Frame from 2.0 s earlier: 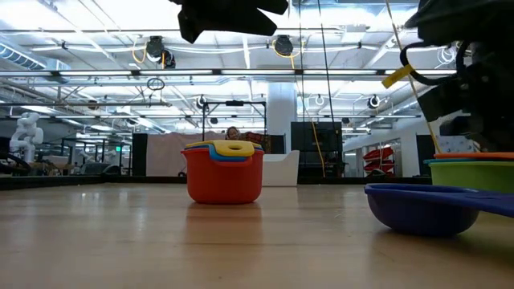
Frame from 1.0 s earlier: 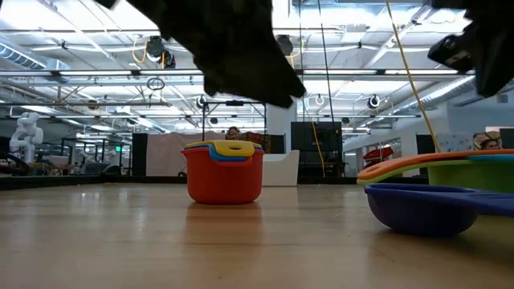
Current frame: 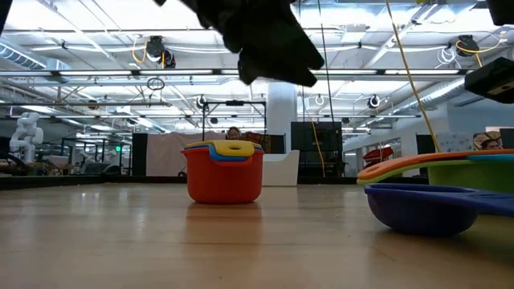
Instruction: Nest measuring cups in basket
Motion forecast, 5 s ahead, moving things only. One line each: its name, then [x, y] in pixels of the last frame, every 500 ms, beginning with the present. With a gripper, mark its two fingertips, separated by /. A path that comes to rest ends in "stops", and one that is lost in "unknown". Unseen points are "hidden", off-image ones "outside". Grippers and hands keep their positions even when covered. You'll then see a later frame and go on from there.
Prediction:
green measuring cup: [455, 186] [455, 186] [455, 186] [448, 186] [437, 185] [426, 184] [426, 184] [418, 184] [407, 183] [400, 183] [394, 182]
teal measuring cup: [480, 175] [480, 175] [480, 175] [471, 175] [457, 175] [442, 175] [442, 175] [433, 175] [421, 175] [408, 175] [394, 175]
orange measuring cup: [449, 169] [449, 169] [449, 169] [442, 169] [431, 169] [419, 169] [419, 169] [411, 169] [400, 169] [392, 169] [386, 168]
robot's left gripper: [315, 83]/[321, 67] [341, 142]/[349, 134] [336, 167]/[343, 164] [348, 158]/[356, 152] [350, 156]/[358, 151] [350, 156]/[357, 151] [345, 147]/[353, 149] [349, 198]/[358, 204] [352, 195]/[360, 198] [354, 193]/[363, 196] [356, 191]/[366, 193]
robot's right gripper: outside outside outside outside outside [502, 185]/[502, 185] [511, 182]/[511, 182] [509, 179]/[509, 179] [475, 177]/[475, 177] [426, 168]/[426, 168] [407, 164]/[407, 164]

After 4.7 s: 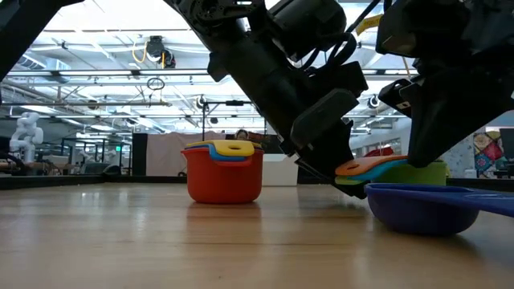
green measuring cup: [399, 182] [390, 182] [391, 182] [391, 181] [391, 181] [390, 181] [390, 181] [390, 181] [408, 182] [407, 179] [388, 156]
teal measuring cup: [400, 175] [389, 176] [389, 175] [389, 175] [389, 175] [388, 175] [386, 175] [386, 175] [410, 175] [404, 171] [386, 147]
orange measuring cup: [390, 169] [383, 168] [385, 169] [385, 169] [385, 169] [384, 169] [383, 169] [383, 169] [412, 169] [401, 165] [385, 140]
robot's left gripper: [356, 191]/[365, 194] [356, 191]/[366, 193] [348, 194]/[357, 198] [339, 174]/[346, 178] [343, 142]/[351, 143] [344, 140]/[350, 144] [345, 99]/[352, 100] [342, 3]/outside outside outside outside
robot's right gripper: [414, 166]/[414, 166] [399, 162]/[399, 162] [420, 153]/[420, 153] [432, 142]/[432, 142] [443, 150]/[423, 143] [452, 173]/[420, 162] [448, 153]/[412, 143] [434, 163]/[402, 153] [434, 187]/[403, 176] [425, 185]/[421, 184] [401, 158]/[398, 157]

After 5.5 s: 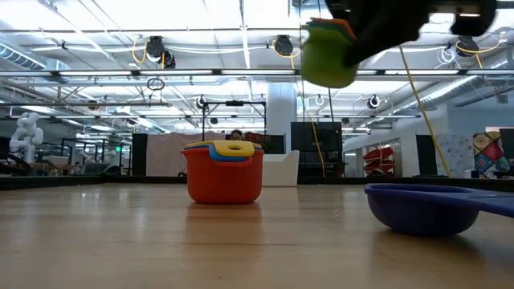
green measuring cup: [328, 59] [281, 94] [240, 101] [230, 102] [227, 119] [223, 131] [220, 142] [217, 155] [215, 162] stops
teal measuring cup: [329, 47] [282, 84] [239, 90] [229, 90] [225, 108] [222, 121] [219, 133] [215, 147] [214, 155] stops
orange measuring cup: [331, 39] [282, 75] [239, 82] [229, 81] [225, 99] [221, 111] [217, 124] [213, 139] [211, 148] stops
robot's left gripper: outside outside outside outside outside outside outside outside outside outside [114, 80]/[113, 67]
robot's right gripper: [341, 64]/[338, 63] [292, 88]/[289, 87] [256, 106]/[253, 106] [244, 106]/[241, 105] [237, 119]/[234, 118] [246, 140]/[243, 139] [248, 142]/[237, 139] [240, 129]/[224, 123] [260, 95]/[245, 95] [320, 172]/[304, 170] [340, 157]/[320, 156]

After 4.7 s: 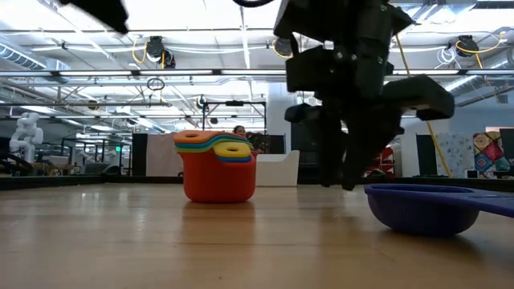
red measuring cup: [219, 177] [219, 177] [219, 177] [219, 177] [219, 177] [219, 177] [220, 177] [220, 177] [227, 176] [234, 176] [234, 176]
blue measuring cup: [219, 170] [219, 170] [219, 170] [219, 170] [219, 170] [219, 170] [220, 170] [220, 170] [226, 170] [233, 169] [233, 169]
yellow measuring cup: [220, 165] [220, 165] [220, 165] [220, 165] [220, 165] [220, 165] [221, 165] [220, 165] [226, 165] [232, 165] [232, 165]
green measuring cup: [215, 162] [215, 162] [215, 162] [215, 162] [215, 162] [215, 162] [217, 162] [217, 162] [224, 162] [232, 161] [232, 161]
teal measuring cup: [214, 155] [214, 155] [214, 155] [214, 155] [214, 155] [214, 155] [216, 155] [216, 155] [223, 155] [230, 155] [230, 155]
orange measuring cup: [211, 148] [211, 148] [211, 148] [211, 148] [211, 148] [211, 148] [213, 148] [213, 148] [221, 148] [229, 149] [229, 149]
robot's left gripper: [129, 32]/[127, 18] [125, 103]/[127, 91] [138, 144]/[142, 136] [152, 140]/[157, 131] [157, 140]/[163, 132] [152, 171]/[156, 170] [184, 155]/[191, 149] [176, 162]/[181, 158] [185, 161]/[192, 157] [197, 155]/[205, 150] [190, 149]/[195, 141]
robot's right gripper: [341, 190]/[323, 187] [326, 125]/[305, 125] [300, 125]/[282, 125] [279, 166]/[266, 163] [273, 162]/[260, 160] [272, 161]/[260, 159] [260, 148]/[249, 147] [261, 152]/[251, 152] [258, 151]/[248, 151] [253, 146]/[244, 146] [256, 147]/[246, 146]

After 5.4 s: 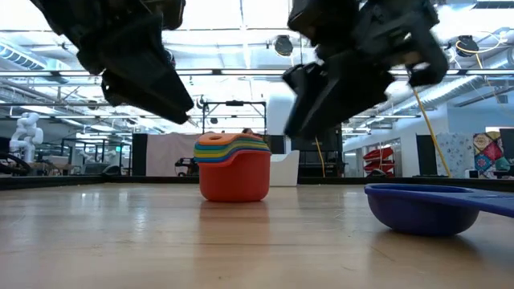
teal measuring cup: [230, 155] [230, 155] [230, 155] [230, 155] [230, 155] [230, 155] [230, 155] [228, 155] [224, 155] stops
orange measuring cup: [229, 149] [229, 149] [229, 149] [229, 149] [229, 149] [229, 149] [229, 149] [226, 149] [222, 149] [219, 149] [217, 149]
dark purple measuring cup: [438, 209] [438, 209] [438, 209] [437, 209] [435, 208] [428, 203] [398, 179] [339, 153] [261, 123] [236, 112] [228, 113]
robot's left gripper: [188, 122]/[193, 110] [201, 111]/[206, 100] [185, 125]/[188, 115] [171, 129]/[170, 121] stops
robot's right gripper: [298, 137]/[284, 137] [420, 103]/[376, 109] [415, 130]/[371, 135] [399, 183]/[358, 183] [393, 180]/[354, 181] [409, 233]/[372, 228] [356, 212]/[350, 210] [265, 108]/[264, 108] [246, 89]/[245, 89] [233, 100]/[233, 100] [231, 100]/[231, 100]

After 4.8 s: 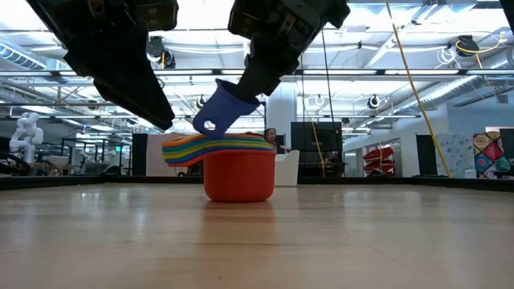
dark purple measuring cup: [227, 108] [230, 123] [242, 140] [248, 145] [249, 145] [249, 145] [249, 145] [249, 145] [249, 145] [245, 144] [233, 142]
robot's left gripper: [171, 128]/[172, 121] [171, 128]/[172, 121] [173, 126]/[175, 118] [173, 125]/[174, 117] [175, 124]/[177, 117] [176, 122]/[181, 123] [165, 137]/[171, 140] [165, 141]/[166, 141] [166, 147]/[166, 147] [159, 161]/[159, 162] [168, 160]/[168, 160]
robot's right gripper: [232, 98]/[232, 99] [235, 109]/[234, 110] [228, 117]/[228, 123] [225, 109]/[226, 121] [293, 105]/[281, 110] [330, 150]/[309, 152] [314, 155]/[310, 156] [310, 152]/[310, 152] [302, 170]/[302, 170] [275, 175]/[275, 175] [227, 112]/[227, 112]

